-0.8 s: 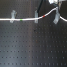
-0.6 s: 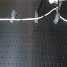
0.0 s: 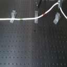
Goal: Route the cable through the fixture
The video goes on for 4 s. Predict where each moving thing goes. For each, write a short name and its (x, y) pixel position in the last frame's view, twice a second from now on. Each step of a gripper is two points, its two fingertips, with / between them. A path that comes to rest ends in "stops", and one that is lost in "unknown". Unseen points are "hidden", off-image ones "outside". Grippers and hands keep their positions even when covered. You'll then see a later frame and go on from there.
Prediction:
white cable with colored bands: (37, 18) (37, 18) (37, 18) (37, 18) (37, 18) (37, 18) (37, 18) (36, 19) (37, 19)
robot gripper: (59, 8)/(61, 8) (57, 8)/(59, 7) (57, 9)/(58, 9) (57, 10)/(58, 10) (57, 11)/(58, 11) (56, 12)/(57, 12) (56, 12)/(57, 12) (56, 12)/(57, 12) (55, 13)/(56, 13)

